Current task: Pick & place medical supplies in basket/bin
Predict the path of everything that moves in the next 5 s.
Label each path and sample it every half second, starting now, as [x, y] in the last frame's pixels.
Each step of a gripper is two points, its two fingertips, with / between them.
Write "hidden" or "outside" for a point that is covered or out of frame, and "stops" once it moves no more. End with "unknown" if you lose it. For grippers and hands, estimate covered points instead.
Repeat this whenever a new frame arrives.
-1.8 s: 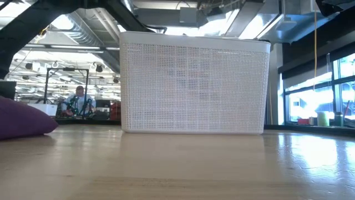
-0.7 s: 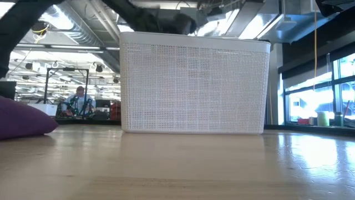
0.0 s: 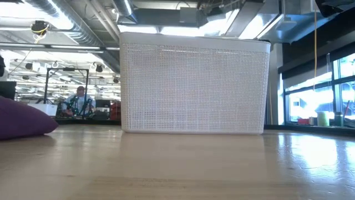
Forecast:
robot's left gripper: outside [95, 0]/outside [36, 53]/outside [53, 90]/outside [34, 83]/outside [3, 109]/outside outside [5, 88]/outside [161, 23]/[147, 21] [208, 2]/[208, 0] [215, 56]/[215, 53]

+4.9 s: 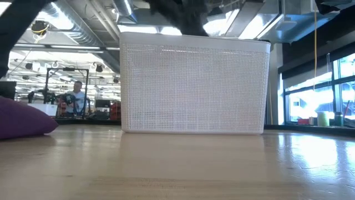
robot's left gripper: [212, 42]/[212, 39] [221, 88]/[220, 86] [223, 101]/[223, 99] [223, 102]/[224, 99] [223, 87]/[223, 82] outside [156, 12]/[155, 3] [120, 44]/[121, 38] [109, 49]/[111, 42] [100, 56]/[101, 47] [100, 61]/[101, 54]
robot's right gripper: outside outside outside outside outside outside outside outside/[305, 15] outside/[315, 8] outside outside/[329, 9]

